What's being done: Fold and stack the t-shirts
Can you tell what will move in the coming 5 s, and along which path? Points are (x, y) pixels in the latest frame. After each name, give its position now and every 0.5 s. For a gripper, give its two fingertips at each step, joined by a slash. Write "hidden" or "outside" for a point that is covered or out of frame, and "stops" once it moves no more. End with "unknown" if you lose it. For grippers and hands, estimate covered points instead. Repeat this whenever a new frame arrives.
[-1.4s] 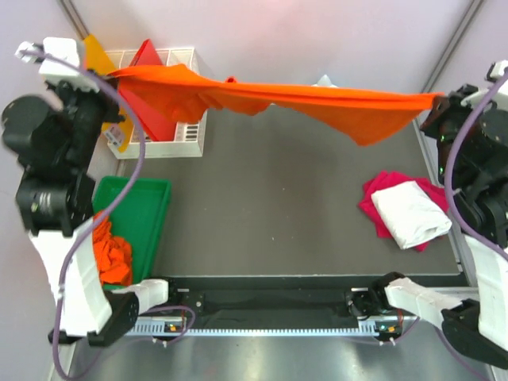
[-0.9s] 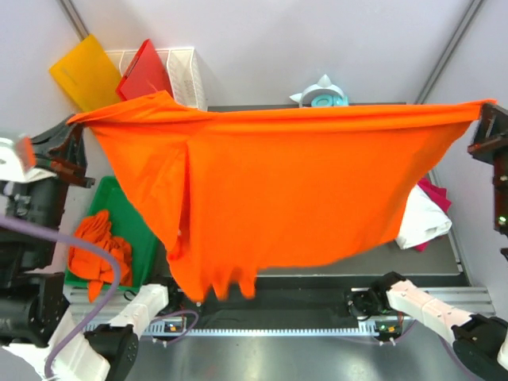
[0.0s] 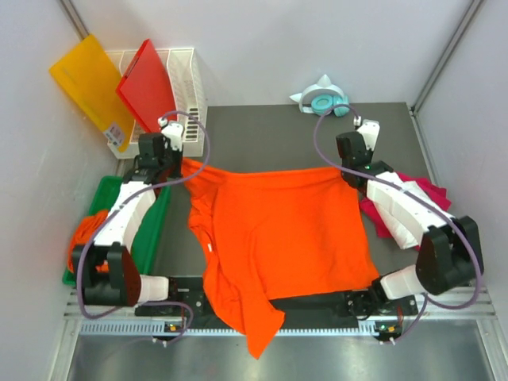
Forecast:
orange t-shirt: (274, 242) (275, 223) (277, 203) (278, 195) (278, 194) (278, 201) (278, 206) (278, 210) stops
robot's left gripper: (178, 165)/(178, 165) (189, 128)/(189, 128) (206, 112)/(206, 112) (212, 108)/(212, 108) (206, 109)/(206, 109) (206, 129)/(206, 129) (201, 149)/(201, 149) (190, 154)/(190, 154) (191, 178)/(191, 178) (192, 185)/(192, 185) (195, 193)/(195, 193)
robot's right gripper: (358, 164)/(358, 164) (361, 148)/(361, 148) (364, 137)/(364, 137) (359, 132)/(359, 132) (366, 138)/(366, 138) (367, 152)/(367, 152) (368, 159)/(368, 159) (367, 170)/(367, 170) (367, 175)/(367, 175) (367, 182)/(367, 182) (365, 191)/(365, 191)

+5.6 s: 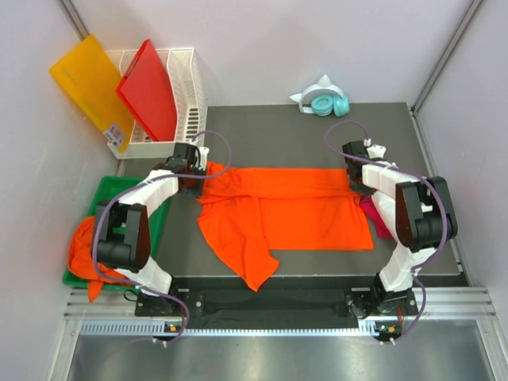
robot's left gripper: (194, 194)/(200, 195) (208, 159)/(208, 159) (216, 178)/(216, 178) (219, 172)/(219, 172) (220, 163)/(220, 163) (218, 160)/(218, 160) (218, 160)/(218, 160) (218, 160)/(218, 160) (216, 160)/(218, 161) (210, 150)/(214, 151) (199, 176)/(204, 177)
robot's right gripper: (363, 191)/(367, 192) (346, 163)/(347, 163) (332, 172)/(332, 172) (327, 166)/(327, 166) (326, 165)/(329, 165) (317, 160)/(319, 160) (313, 174)/(314, 174) (312, 167)/(312, 167) (311, 162)/(313, 163) (301, 153)/(305, 154) (304, 172)/(308, 172)

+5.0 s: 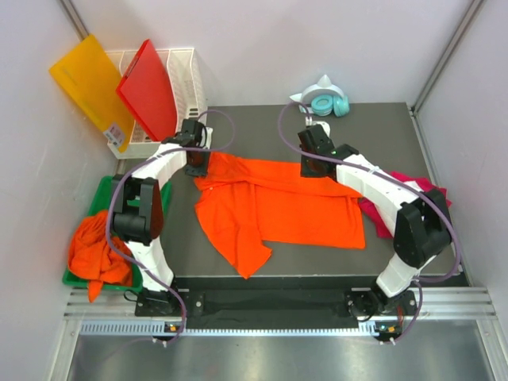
robot's left gripper: (199, 176)/(205, 177) (200, 177)/(206, 178) (206, 182)/(206, 182) (208, 193)/(208, 193) (214, 156)/(219, 157) (224, 171)/(226, 171) (221, 182)/(223, 182) (232, 198)/(234, 199) (228, 177)/(230, 177) (233, 180)/(235, 181) (236, 193)/(237, 193)
robot's right gripper: (304, 172)/(308, 172) (305, 179)/(308, 179) (304, 179)/(307, 179) (301, 181)/(304, 181) (302, 186)/(306, 186) (304, 188)/(307, 188) (301, 190)/(305, 190) (301, 195)/(304, 195) (301, 197)/(304, 197) (305, 199)/(308, 199) (301, 201)/(304, 201)

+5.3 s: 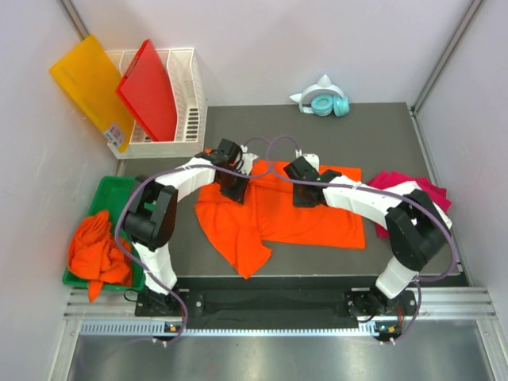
orange t-shirt: (273, 206) (273, 206) (273, 206) (273, 206) (273, 206) (273, 206) (273, 206) (273, 206) (273, 206) (276, 198) (279, 188)
robot's left gripper: (242, 203)/(243, 203) (222, 176)/(223, 176) (211, 209)/(223, 218) (227, 211)/(237, 218) (224, 204)/(236, 209) (213, 186)/(225, 189) (217, 178)/(229, 180) (219, 175)/(228, 176) (224, 175)/(224, 175) (226, 171)/(226, 171) (230, 160)/(230, 160)
robot's right gripper: (299, 203)/(302, 203) (317, 195)/(321, 195) (320, 218)/(324, 218) (308, 221)/(311, 221) (298, 215)/(301, 215) (315, 174)/(319, 174) (317, 176)/(328, 178) (316, 173)/(321, 174) (318, 174)/(318, 174) (316, 166)/(316, 166) (318, 157)/(318, 157)

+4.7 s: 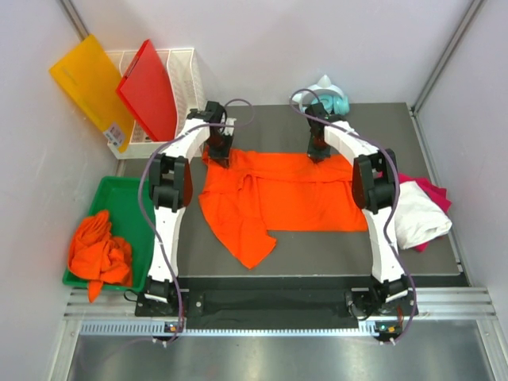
orange t-shirt: (277, 195) (279, 184) stops
robot's left gripper: (227, 168)/(227, 168) (230, 158)/(230, 158) (223, 152)/(235, 153) (221, 181)/(230, 183) (240, 214)/(248, 220) (243, 241)/(252, 248) (246, 237)/(256, 244) (252, 242)/(255, 245) (251, 241)/(253, 242) (222, 184)/(246, 195) (176, 192)/(201, 195)
robot's right gripper: (316, 162)/(316, 162) (319, 153)/(319, 153) (314, 147)/(330, 152) (295, 161)/(315, 163) (296, 192)/(316, 195) (304, 204)/(324, 208) (299, 209)/(319, 213) (299, 209)/(320, 212) (299, 210)/(319, 213) (293, 197)/(316, 201) (301, 198)/(325, 201)

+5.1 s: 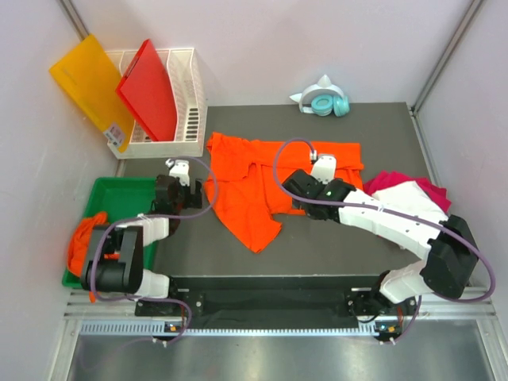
robot's left gripper: (175, 191)/(199, 193) (171, 186)/(196, 185) (170, 183)/(194, 181) (170, 183)/(194, 181) (166, 186)/(191, 182) (163, 190)/(188, 185) (214, 165)/(244, 162) (216, 227)/(243, 220) (245, 247)/(257, 246) (252, 246)/(258, 245) (256, 249)/(256, 249)
robot's right gripper: (303, 199)/(327, 202) (313, 201)/(338, 204) (311, 192)/(337, 193) (319, 201)/(343, 201) (322, 204)/(347, 204) (321, 204)/(346, 202) (320, 202)/(345, 200) (320, 197)/(346, 195) (323, 198)/(348, 197) stops

